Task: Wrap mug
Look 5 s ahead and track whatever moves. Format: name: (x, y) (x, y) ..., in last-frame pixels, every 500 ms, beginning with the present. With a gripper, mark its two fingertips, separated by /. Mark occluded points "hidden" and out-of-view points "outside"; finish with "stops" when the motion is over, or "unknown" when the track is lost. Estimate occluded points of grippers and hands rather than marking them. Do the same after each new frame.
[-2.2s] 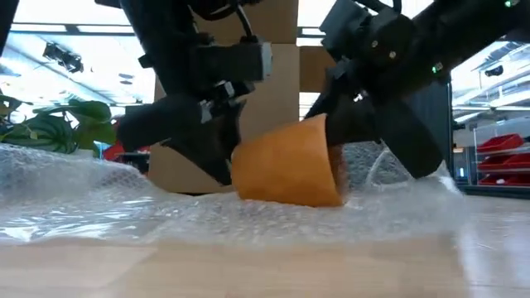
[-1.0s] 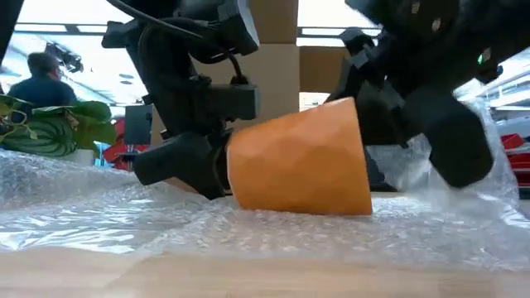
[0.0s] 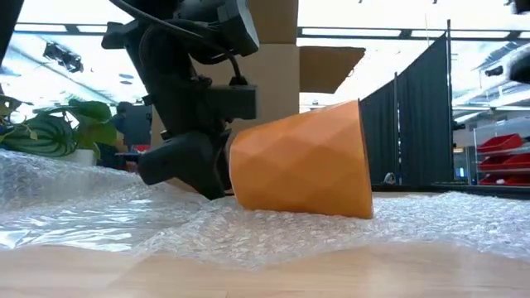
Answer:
bubble wrap sheet: (269, 215) (265, 211) (244, 197) (228, 187) (228, 187) (232, 182) (237, 180) (238, 179) (238, 180) (232, 181) (220, 182)
left gripper: (219, 199)/(231, 191) (219, 201)/(229, 192) (255, 115)/(259, 110) (334, 39)/(361, 24) (371, 89)/(401, 84) (393, 98)/(400, 91) (381, 101)/(388, 95) (385, 97)/(392, 91) (387, 98)/(394, 92) (359, 106)/(366, 100) (317, 114)/(325, 108)
right gripper: outside outside (505, 58)/(513, 54) (427, 98)/(425, 92) (404, 94)/(399, 87) (406, 70)/(402, 65) outside (494, 187)/(479, 162) (471, 196)/(466, 175) (449, 195)/(447, 179) (437, 186)/(429, 172)

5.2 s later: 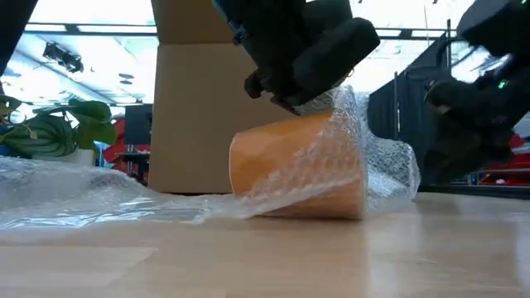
orange mug: (301, 165) (301, 165) (298, 165) (293, 166) (288, 166) (284, 166) (280, 166) (296, 160) (313, 154) (326, 154) (336, 158)
bubble wrap sheet: (215, 182) (214, 182) (212, 181) (213, 176) (209, 175) (202, 176) (195, 178) (193, 152) (191, 126) (195, 126) (204, 143)
left gripper: (301, 117)/(309, 112) (301, 117)/(309, 112) (291, 120)/(299, 115) (281, 124)/(289, 119) (278, 113)/(286, 108) (279, 92)/(286, 87) (280, 70)/(287, 65) (253, 110)/(262, 104) (226, 150)/(238, 142) (228, 170)/(240, 161) (248, 177)/(261, 168)
right gripper: (432, 182)/(422, 169) (404, 195)/(394, 181) (407, 187)/(398, 176) (396, 149)/(389, 139) (382, 131)/(378, 122) (373, 139)/(369, 132) (364, 147)/(361, 142) (363, 143)/(359, 137) (361, 138)/(357, 131) (368, 136)/(362, 127) (380, 134)/(373, 124)

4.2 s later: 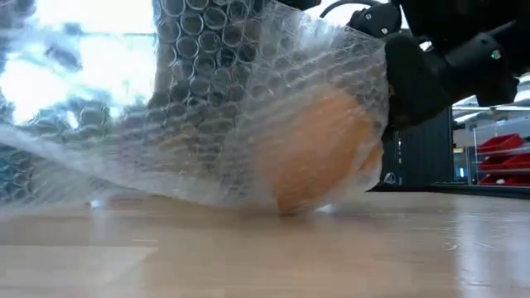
orange mug: (320, 151) (330, 155) (340, 159) (349, 163) (345, 161) (341, 159) (361, 162) (373, 164) (375, 165) (372, 163) (366, 162)
bubble wrap sheet: (190, 116) (199, 133) (207, 150) (215, 167) (209, 144) (203, 120) (224, 133) (238, 147) (245, 153) (236, 140) (231, 145)
left gripper: (215, 166)/(228, 157) (236, 172)/(248, 164) (257, 179)/(269, 171) (277, 186)/(290, 177) (275, 182)/(288, 173) (273, 178)/(286, 170) (287, 183)/(300, 174) (296, 186)/(308, 177) (301, 184)/(313, 175) (301, 182)/(313, 174) (312, 169)/(323, 161)
right gripper: (360, 137)/(356, 128) (373, 135)/(367, 126) (385, 134)/(377, 123) (397, 132)/(388, 120) (393, 137)/(385, 125) (389, 141)/(383, 130) (418, 137)/(407, 125) (446, 139)/(432, 126) (432, 129)/(423, 121) (417, 130)/(410, 121) (416, 136)/(408, 126)

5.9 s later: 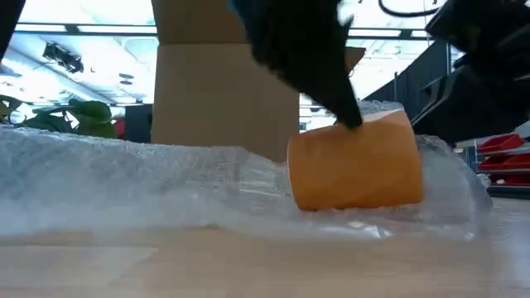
bubble wrap sheet: (240, 184) (242, 185) (243, 186) (239, 185) (230, 180) (245, 182) (245, 180) (227, 178) (232, 180) (238, 181) (233, 179)
left gripper: (354, 128)/(361, 123) (357, 131)/(363, 125) (360, 134)/(366, 127) (360, 137)/(365, 129) (353, 137)/(359, 129) stops
right gripper: (407, 132)/(402, 125) (413, 131)/(408, 124) (419, 130)/(413, 123) (417, 131)/(410, 123) (410, 134)/(398, 121) (443, 130)/(426, 114) (446, 133)/(433, 117) (406, 134)/(396, 121) (420, 136)/(411, 124) (470, 170)/(461, 152) (454, 162)/(445, 145)

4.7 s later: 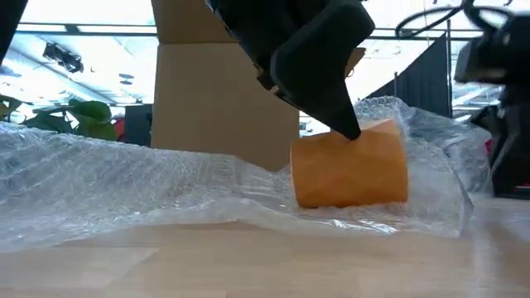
orange mug: (349, 166) (349, 166) (365, 156) (381, 145) (460, 156) (449, 154) (465, 155) (466, 155) (466, 155) (472, 155) (479, 155)
bubble wrap sheet: (240, 181) (228, 178) (230, 175) (232, 171) (302, 178) (302, 182) (327, 184) (327, 184) (327, 184) (329, 185) (331, 186)
left gripper: (354, 140)/(359, 132) (354, 140)/(359, 132) (359, 132)/(365, 124) (364, 123)/(370, 116) (410, 141)/(418, 128) (381, 139)/(393, 128) (387, 83)/(393, 76) (406, 81)/(413, 74) (426, 79)/(432, 72) (360, 89)/(366, 82) (294, 98)/(301, 91)
right gripper: (494, 192)/(485, 170) (427, 142)/(418, 128) (422, 120)/(412, 108) (417, 99)/(406, 87) (464, 95)/(451, 89) (447, 91)/(435, 84) (439, 87)/(426, 80) (441, 83)/(429, 77) (443, 79)/(433, 73) (443, 73)/(434, 68) (444, 68)/(436, 64)

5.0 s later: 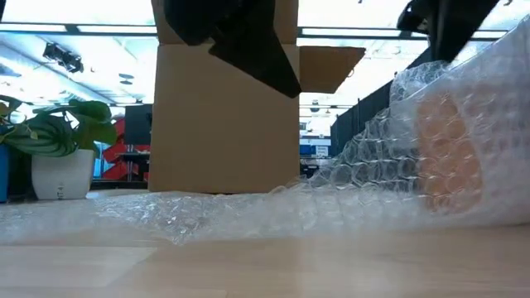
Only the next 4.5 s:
orange mug: (479, 155) (489, 154) (499, 153) (502, 152) (509, 149) (509, 149) (506, 149) (508, 147) stops
bubble wrap sheet: (331, 186) (335, 192) (339, 198) (340, 199) (331, 217) (331, 217) (306, 232) stops
left gripper: (294, 98)/(301, 91) (293, 102)/(300, 96) (292, 107)/(299, 100) (292, 108)/(299, 101) (292, 108)/(299, 101) (292, 108)/(299, 101) (305, 99)/(312, 91) stops
right gripper: (444, 68)/(436, 64) (457, 76)/(449, 72) (469, 84)/(462, 80) (493, 91)/(484, 86) (493, 93)/(480, 88) (510, 76)/(500, 70) (472, 108)/(459, 99) (508, 60)/(499, 56) (480, 99)/(469, 94) (504, 85)/(494, 79)

